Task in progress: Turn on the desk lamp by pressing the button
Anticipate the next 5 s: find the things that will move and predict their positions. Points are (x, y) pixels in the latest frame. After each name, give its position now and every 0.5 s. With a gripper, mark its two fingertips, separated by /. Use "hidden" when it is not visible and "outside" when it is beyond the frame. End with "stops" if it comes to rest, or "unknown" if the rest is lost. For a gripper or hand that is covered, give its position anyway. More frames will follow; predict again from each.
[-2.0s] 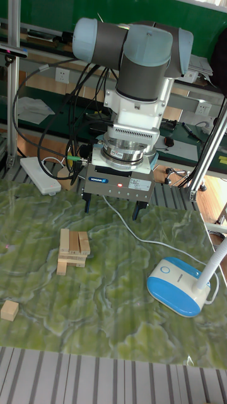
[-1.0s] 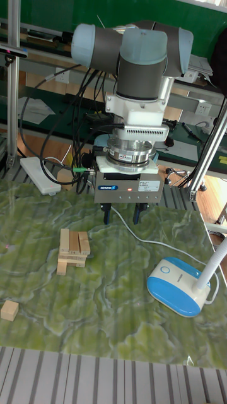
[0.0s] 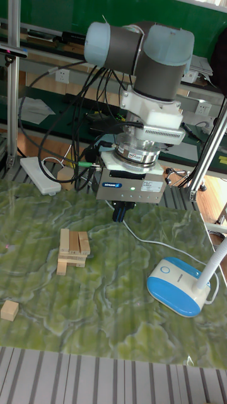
black two-finger gripper: (116, 221)/(120, 222) (134, 227)/(138, 227) (151, 234)/(154, 234) (154, 244)/(157, 243) (157, 252)/(160, 251) (159, 258)/(163, 257) (159, 258)/(162, 257) (159, 258)/(162, 256) stops

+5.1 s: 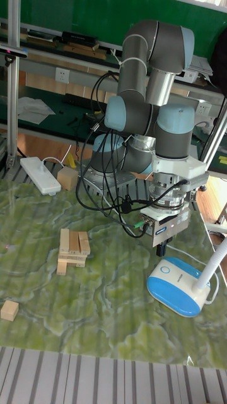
black two-finger gripper: (160, 256)/(163, 255) (162, 256)/(165, 254) (165, 257)/(167, 255) (167, 263)/(170, 262) (169, 272)/(172, 271) (168, 275)/(171, 274) (164, 270)/(166, 269) (163, 268)/(166, 266) (163, 265)/(165, 264) (162, 265)/(165, 264) (161, 267)/(164, 266)

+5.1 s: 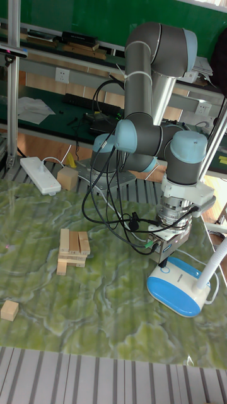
black two-finger gripper: (161, 267)/(164, 266) (162, 269)/(165, 267) (163, 270)/(166, 269) (164, 271)/(166, 269) (164, 271)/(166, 269) (163, 271)/(166, 270) (163, 271)/(166, 270) (161, 270)/(164, 268) (157, 265)/(159, 264) (152, 260)/(155, 259) (159, 261)/(161, 259)

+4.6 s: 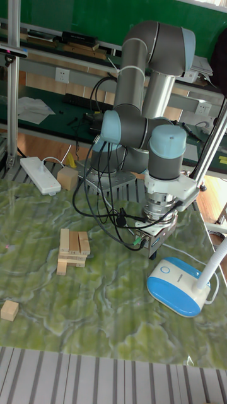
black two-finger gripper: (151, 260)/(154, 258) (160, 261)/(163, 260) (166, 265)/(168, 264) (166, 269)/(168, 267) (164, 271)/(167, 269) (164, 271)/(167, 270) stops

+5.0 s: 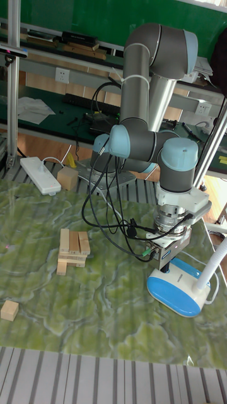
black two-finger gripper: (164, 273)/(166, 271) (162, 271)/(164, 269) (160, 269)/(162, 268) (161, 269)/(163, 267) (164, 269)/(166, 268) (165, 270)/(168, 269) (165, 272)/(168, 270) (165, 273)/(167, 272) (164, 272)/(166, 271) (163, 271)/(165, 270) (161, 271)/(164, 269)

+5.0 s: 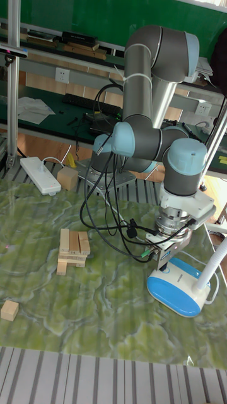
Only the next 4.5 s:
black two-finger gripper: (161, 271)/(164, 269) (160, 271)/(163, 270) (159, 272)/(162, 272) (156, 269)/(160, 268) (153, 265)/(157, 265) (153, 264)/(156, 264) (154, 268)/(158, 268) (152, 265)/(156, 265) (149, 260)/(153, 260) (148, 258)/(152, 258)

